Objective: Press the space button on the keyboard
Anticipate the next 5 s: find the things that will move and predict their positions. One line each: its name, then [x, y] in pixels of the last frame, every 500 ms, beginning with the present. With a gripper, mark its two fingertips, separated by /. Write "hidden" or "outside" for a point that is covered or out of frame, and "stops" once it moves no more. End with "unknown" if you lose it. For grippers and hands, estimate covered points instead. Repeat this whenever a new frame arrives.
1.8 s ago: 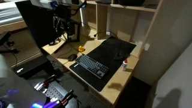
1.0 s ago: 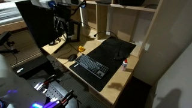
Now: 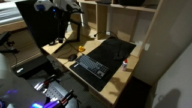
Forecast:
gripper: [62, 43]/[62, 36] [74, 55]/[74, 48] [74, 57]/[74, 49] [75, 62]/[76, 55] [76, 64]/[77, 56] [79, 70]/[81, 62] [79, 72]/[81, 65] [80, 75]/[83, 68] [77, 76]/[80, 68] [78, 75]/[80, 68] [79, 70]/[81, 62]

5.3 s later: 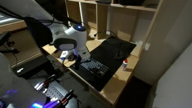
gripper: [78, 70]/[80, 61] [79, 72]/[81, 64] [79, 72]/[81, 64] [80, 73]/[83, 66] [82, 73]/[84, 66] [82, 73]/[85, 66] [82, 73]/[85, 66] [82, 73]/[85, 66] [82, 73]/[85, 66] [81, 73]/[85, 66] [79, 72]/[82, 63]

